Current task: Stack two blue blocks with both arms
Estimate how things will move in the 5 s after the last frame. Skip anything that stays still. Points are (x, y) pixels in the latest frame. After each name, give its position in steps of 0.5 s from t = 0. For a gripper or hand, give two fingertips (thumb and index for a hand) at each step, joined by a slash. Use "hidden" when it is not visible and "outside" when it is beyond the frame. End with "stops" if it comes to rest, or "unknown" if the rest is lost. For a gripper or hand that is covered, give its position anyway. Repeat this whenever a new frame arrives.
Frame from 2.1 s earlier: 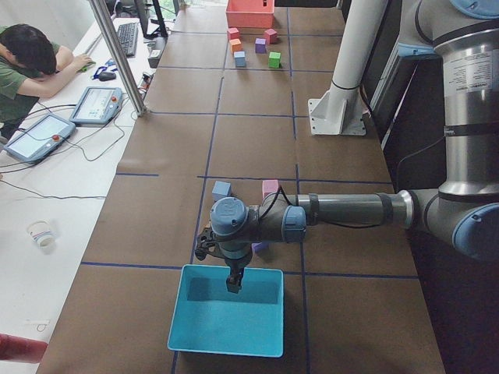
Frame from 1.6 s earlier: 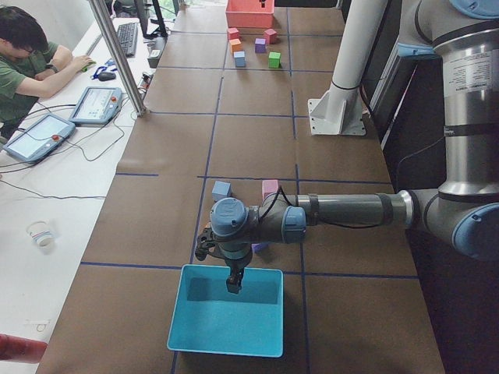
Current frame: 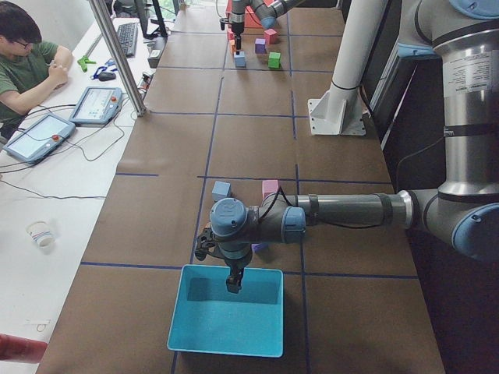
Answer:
light blue block: (239, 59) (239, 59) (239, 59) (237, 63) (233, 69) (232, 87) (232, 108) (233, 109) stops
hand on the right: (53, 66)/(50, 72) (54, 71)/(51, 78) (56, 75)/(52, 83) stops
robot's right gripper: (238, 57)/(237, 50) (239, 59)/(238, 52) (242, 64)/(240, 56) (241, 66)/(240, 60) (236, 72)/(236, 68) (231, 95)/(233, 90) (232, 113)/(235, 107) (234, 117)/(237, 108) (231, 110)/(234, 100) (226, 78)/(228, 68) (227, 44)/(225, 36)

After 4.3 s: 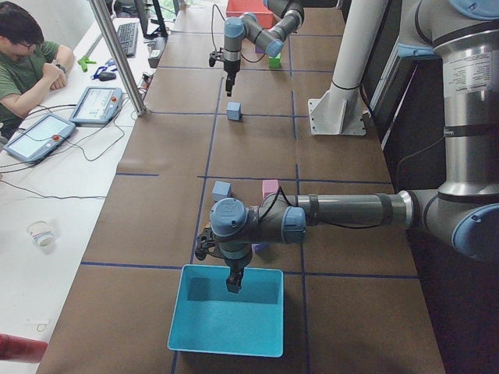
robot's left gripper: (238, 287)/(246, 259) (237, 287)/(245, 259) (228, 280)/(237, 253) (206, 263)/(219, 238) (202, 245)/(217, 221) (207, 212)/(219, 192) (216, 194)/(225, 176) (224, 194)/(231, 177) (219, 198)/(226, 181) stops
robot's right gripper: (229, 95)/(232, 85) (225, 59)/(225, 50) (233, 32)/(229, 24) (248, 15)/(243, 9) (259, 10)/(256, 4) stops

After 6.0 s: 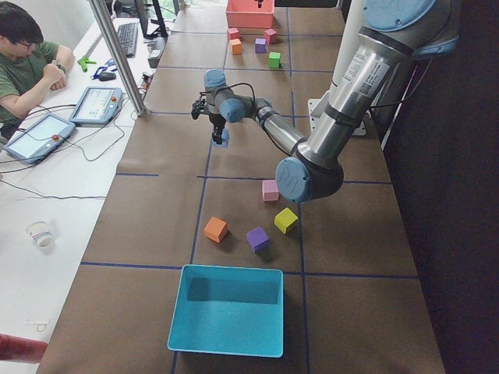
light blue block: (221, 138) (228, 110) (231, 100) stops
robot's left gripper: (219, 145)/(222, 136) (226, 113)/(227, 106) (233, 103)/(235, 96) (232, 103)/(234, 97) (230, 105)/(231, 99) (230, 108)/(232, 101) (230, 108)/(232, 101) (229, 107)/(233, 97) (225, 101)/(228, 89) (214, 135)/(223, 122) (203, 196)/(217, 178)

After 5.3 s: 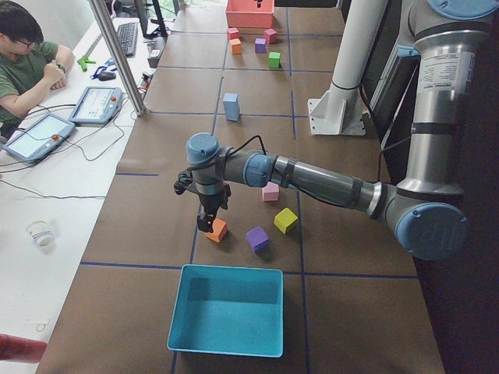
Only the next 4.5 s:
hand on the left: (56, 65)/(63, 69) (56, 65)/(63, 69) (56, 65)/(63, 69) (56, 65)/(63, 69) (55, 65)/(62, 69) (55, 66)/(62, 70) (59, 67)/(67, 71) (60, 67)/(68, 71) (67, 66)/(74, 70) (78, 66)/(85, 69)
hand on the right: (57, 79)/(51, 87) (57, 79)/(51, 87) (57, 79)/(51, 87) (57, 79)/(51, 87) (57, 79)/(51, 87) (57, 79)/(52, 87) (58, 79)/(52, 87) (58, 79)/(52, 87) (54, 78)/(49, 85) (47, 76)/(43, 81)
robot's left gripper: (211, 231)/(224, 210) (221, 265)/(232, 240) (227, 277)/(237, 250) (229, 280)/(238, 253) (234, 284)/(243, 256) stops

